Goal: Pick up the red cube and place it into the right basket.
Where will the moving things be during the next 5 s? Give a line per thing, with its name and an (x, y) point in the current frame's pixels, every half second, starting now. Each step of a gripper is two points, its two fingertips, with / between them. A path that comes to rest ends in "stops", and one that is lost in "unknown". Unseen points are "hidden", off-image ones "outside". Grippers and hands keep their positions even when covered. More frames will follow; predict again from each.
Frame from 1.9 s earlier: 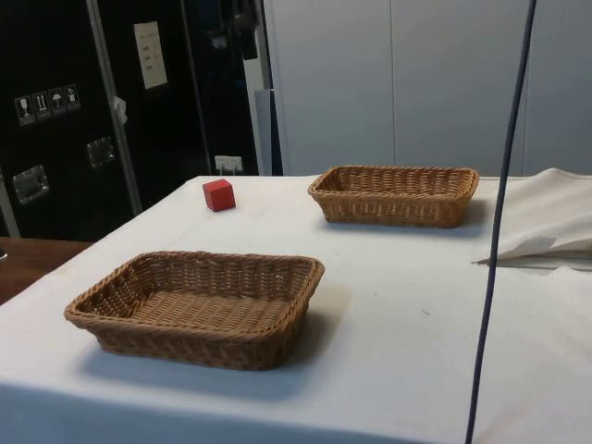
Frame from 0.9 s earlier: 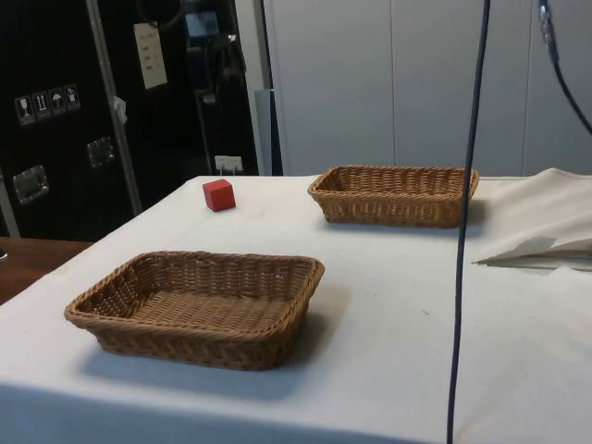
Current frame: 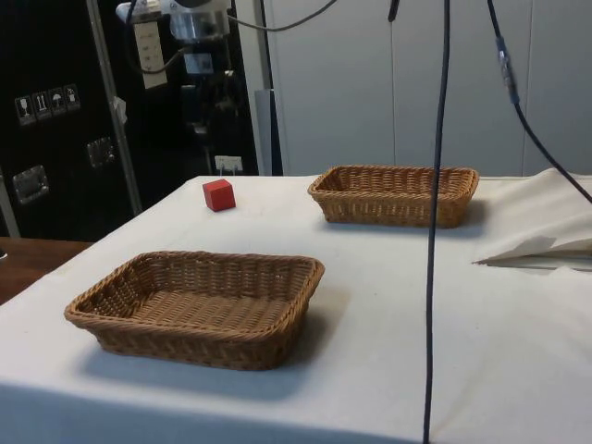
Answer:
black robot gripper: (203, 142)/(228, 124) (202, 145)/(231, 129) (198, 158)/(230, 142) (198, 167)/(232, 152) (202, 175)/(236, 160) (198, 183)/(231, 166) (195, 189)/(227, 170) (206, 203)/(240, 183) (207, 210)/(242, 191) (201, 202)/(237, 185) (200, 199)/(237, 183)

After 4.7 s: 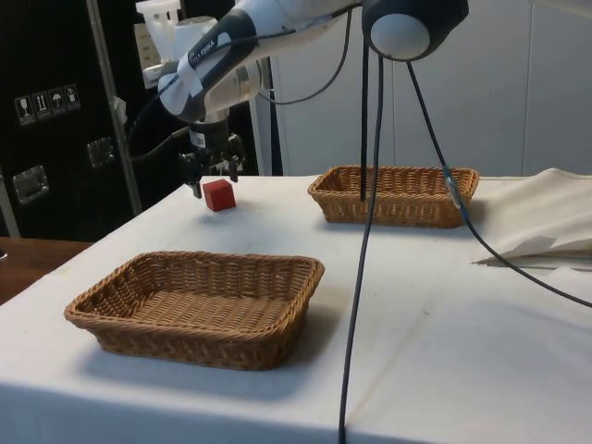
red cube: (219, 195) (219, 195) (222, 194) (221, 174) (220, 154) (215, 144) (210, 133) (209, 117) (211, 112) (212, 117) (214, 122)
black robot gripper: (198, 197)/(235, 180) (201, 201)/(238, 185) (210, 201)/(232, 184) (209, 181)/(232, 165) (208, 161)/(231, 145) (203, 151)/(226, 135) (198, 140)/(220, 124) (197, 124)/(220, 108) (199, 118)/(221, 102) (201, 124)/(222, 108) (202, 127)/(223, 112)

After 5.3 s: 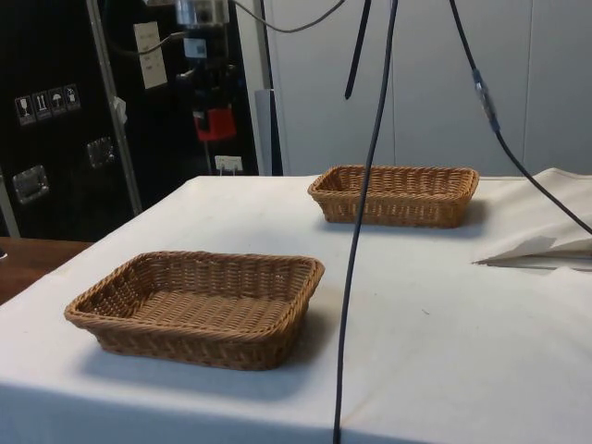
red cube: (215, 125) (216, 118) (219, 89) (224, 64) (227, 70) (238, 83) (245, 94) (254, 107) (268, 123) (288, 142) (314, 156)
black robot gripper: (204, 130)/(224, 115) (204, 123)/(225, 109) (208, 92)/(228, 80) (214, 68)/(233, 55) (216, 75)/(235, 62) (228, 88)/(246, 75) (234, 98)/(253, 85) (244, 111)/(262, 97) (259, 127)/(277, 113) (278, 146)/(296, 131) (306, 162)/(323, 145)

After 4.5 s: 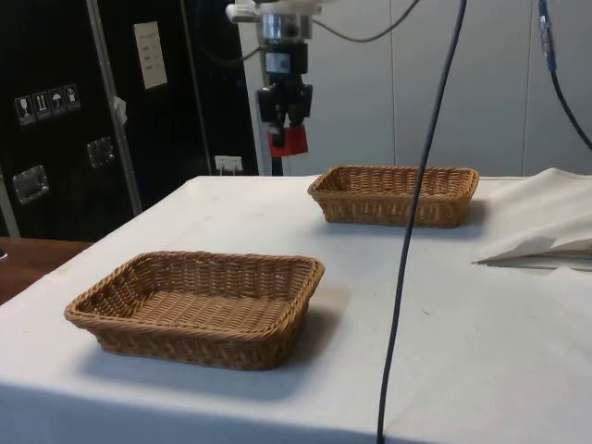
red cube: (288, 142) (314, 156) (340, 163) (365, 171) (392, 182) (396, 191) stops
black robot gripper: (278, 146)/(296, 131) (306, 162)/(323, 145) (332, 169)/(348, 152) (358, 177)/(373, 159) (386, 189)/(399, 170) (385, 189)/(405, 175) (377, 176)/(398, 164) (365, 166)/(385, 155) (345, 158)/(366, 148) (326, 149)/(346, 142) (310, 143)/(328, 136)

